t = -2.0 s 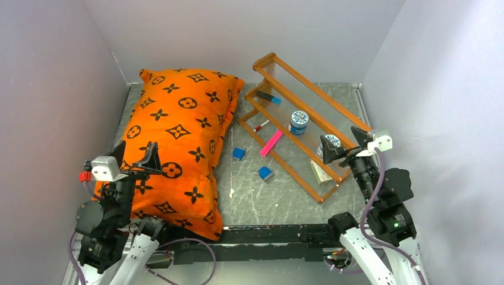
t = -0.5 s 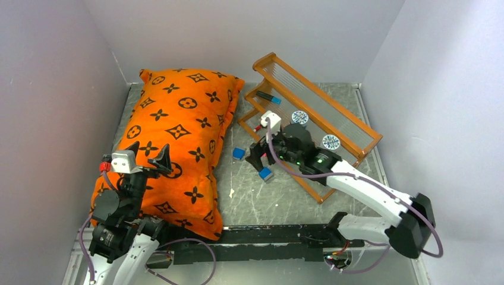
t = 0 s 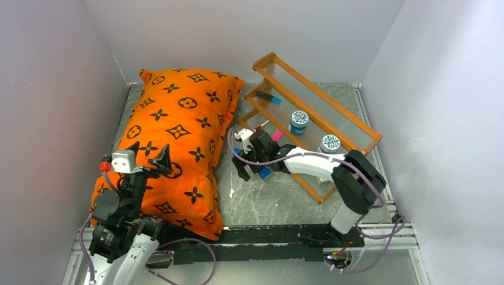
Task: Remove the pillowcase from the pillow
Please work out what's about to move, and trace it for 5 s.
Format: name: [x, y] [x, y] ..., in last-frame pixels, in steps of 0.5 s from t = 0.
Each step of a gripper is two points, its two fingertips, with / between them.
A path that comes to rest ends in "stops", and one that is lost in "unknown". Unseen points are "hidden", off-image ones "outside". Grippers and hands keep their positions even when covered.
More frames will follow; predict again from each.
wooden tiered rack: [309, 128] [309, 128] [317, 123] [335, 117] [349, 114] [354, 113] stops
blue jar with patterned lid: [298, 122] [298, 122] [308, 117] [325, 111] [341, 107] [346, 106] stops
white jar with patterned lid: [328, 146] [328, 146] [335, 143] [347, 138] [357, 136] stops
black and blue marker: [269, 97] [269, 97] [279, 92] [305, 83] [326, 79] [334, 78] stops
red and white pen: [261, 126] [261, 126] [272, 120] [293, 110] [311, 104] [317, 103] stops
pink highlighter: [271, 143] [271, 143] [281, 136] [300, 125] [316, 120] [320, 119] stops
small white box: [320, 172] [320, 172] [326, 168] [332, 165] hidden hidden [347, 160] hidden hidden hidden [347, 160]
robot's left gripper: [140, 141]/[168, 143] [141, 141]/[169, 143] [142, 141]/[170, 143] [143, 141]/[171, 144] [144, 141]/[171, 144] [146, 140]/[174, 144] [148, 140]/[175, 144] stops
robot's right gripper: [239, 174]/[254, 161] [245, 168]/[260, 155] [256, 158]/[273, 147] [271, 145]/[289, 136] [290, 136]/[309, 130] [304, 133]/[324, 128] [298, 132]/[318, 127] [263, 135]/[282, 129] [222, 151]/[235, 147] [197, 164]/[208, 164] [191, 161]/[191, 161]

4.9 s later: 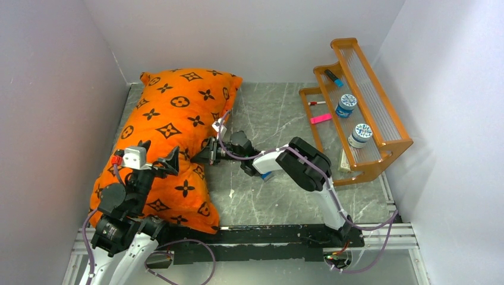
orange patterned pillow: [165, 147] [183, 148] [218, 146] [233, 145] [236, 146] [236, 146] [237, 147] [237, 147] [237, 147] [233, 146] [232, 145]
robot's left gripper: [151, 140]/[178, 145] [152, 140]/[179, 145] [154, 140]/[180, 145] [155, 140]/[181, 145] [171, 141]/[194, 141] [185, 153]/[206, 148] [182, 158]/[202, 151] [188, 164]/[206, 155] [187, 166]/[204, 157] stops
robot's right gripper: [190, 161]/[191, 161] [223, 157]/[224, 157] [267, 136]/[267, 136] [287, 132]/[287, 132] [281, 130]/[281, 130] [275, 129]/[275, 129] [272, 129]/[275, 128] [264, 113]/[279, 108] [257, 116]/[269, 117] [248, 121]/[250, 122] [244, 117]/[245, 117]

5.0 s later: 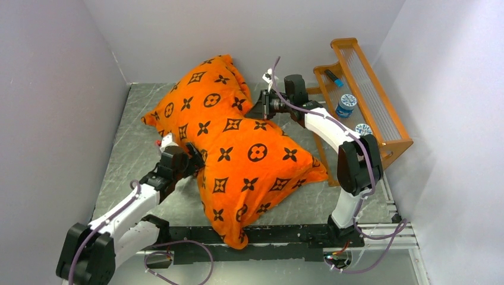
orange patterned pillow: [232, 145] [246, 136] [263, 119] [268, 122] [259, 126] [231, 138] [220, 154] [205, 174] stops
robot's left gripper: [189, 168]/[206, 159] [206, 158]/[222, 149] [229, 146]/[246, 138] [233, 150]/[250, 143] [212, 152]/[230, 145] [185, 141]/[204, 133] [155, 151]/[176, 144] [134, 151]/[157, 144] [145, 145]/[170, 140] [158, 141]/[183, 138] [169, 123]/[194, 124]
robot's right gripper: [245, 116]/[245, 116] [251, 106]/[252, 106] [260, 89]/[261, 89] [252, 96]/[253, 96] [235, 110]/[236, 110] [209, 137]/[209, 136] [188, 166]/[189, 163] [186, 173]/[191, 159] [217, 174]/[229, 153] [227, 174]/[241, 155] [234, 172]/[250, 155]

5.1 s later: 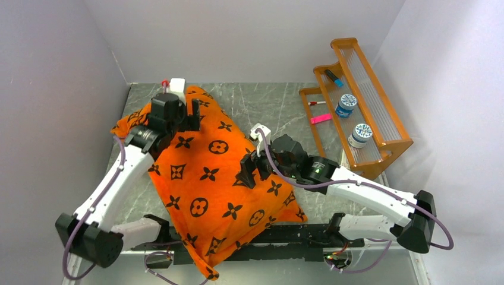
orange patterned pillow: [206, 175] [206, 175] [206, 175] [207, 175] [208, 172] [212, 163] [212, 163] [212, 163] [212, 163] [211, 160] [218, 143]
robot's left gripper: [171, 117]/[196, 118] [174, 107]/[198, 108] [174, 100]/[196, 102] [174, 99]/[197, 102] [178, 104]/[200, 108] [163, 102]/[187, 103] [158, 100]/[182, 99] [167, 105]/[188, 103] [179, 109]/[181, 109] [166, 116]/[167, 116] [165, 128]/[166, 128]
robot's right gripper: [236, 175]/[252, 158] [243, 184]/[258, 166] [245, 191]/[259, 174] [243, 194]/[257, 178] [245, 185]/[246, 184] [257, 160]/[257, 160] [260, 161]/[261, 161] [257, 165]/[258, 164] [257, 162]/[257, 162] [259, 143]/[259, 143] [257, 103]/[258, 103]

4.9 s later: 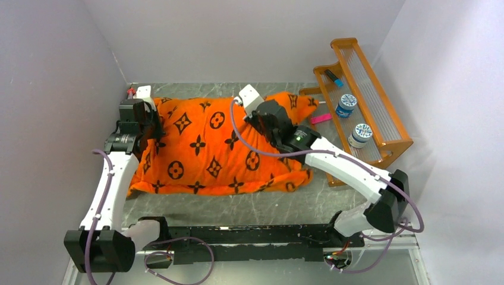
orange patterned pillow: [220, 146] [212, 136] [205, 143] [205, 145] [202, 140] [202, 140] [202, 140] [202, 140] [202, 139] [202, 139] [205, 146]
robot's left gripper: [162, 126]/[163, 126] [173, 136]/[174, 136] [189, 153]/[190, 153] [175, 154]/[189, 155] [158, 136]/[182, 138] [166, 111]/[190, 113] [164, 85]/[187, 86] [165, 98]/[188, 100] [173, 106]/[189, 104] [177, 107]/[193, 107] [183, 118]/[199, 120]
robot's right gripper: [257, 113]/[257, 113] [249, 87]/[249, 86] [232, 81]/[233, 81] [229, 90]/[234, 86] [236, 113]/[255, 101] [245, 136]/[266, 132] [249, 131]/[267, 132] [247, 130]/[263, 136] [232, 125]/[245, 132] [233, 125]/[233, 126] [241, 119]/[241, 119]

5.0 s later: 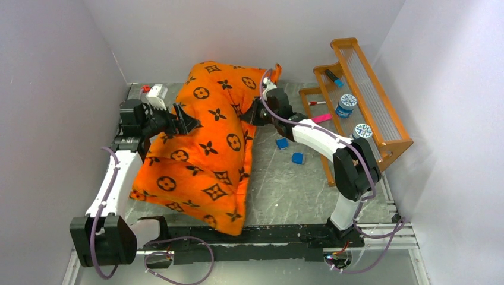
orange patterned pillow: [205, 146] [214, 143] [210, 140] [215, 144] [215, 144] [215, 145] [220, 145] [230, 145] [231, 144] [229, 142] [220, 140]
robot's left gripper: [184, 119]/[200, 122] [194, 130]/[208, 134] [185, 135]/[203, 140] [173, 139]/[194, 142] [169, 141]/[192, 144] [174, 145]/[196, 147] [179, 126]/[200, 125] [176, 102]/[193, 95] [197, 101]/[208, 93] [200, 93]/[200, 93] [171, 95]/[171, 95]
robot's right gripper: [241, 117]/[242, 117] [238, 108]/[238, 107] [228, 102]/[234, 101] [239, 111]/[257, 109] [249, 153]/[264, 150] [243, 172]/[252, 167] [264, 165]/[265, 165] [279, 162]/[280, 162] [279, 163]/[280, 163] [277, 159]/[278, 159] [265, 135]/[265, 135]

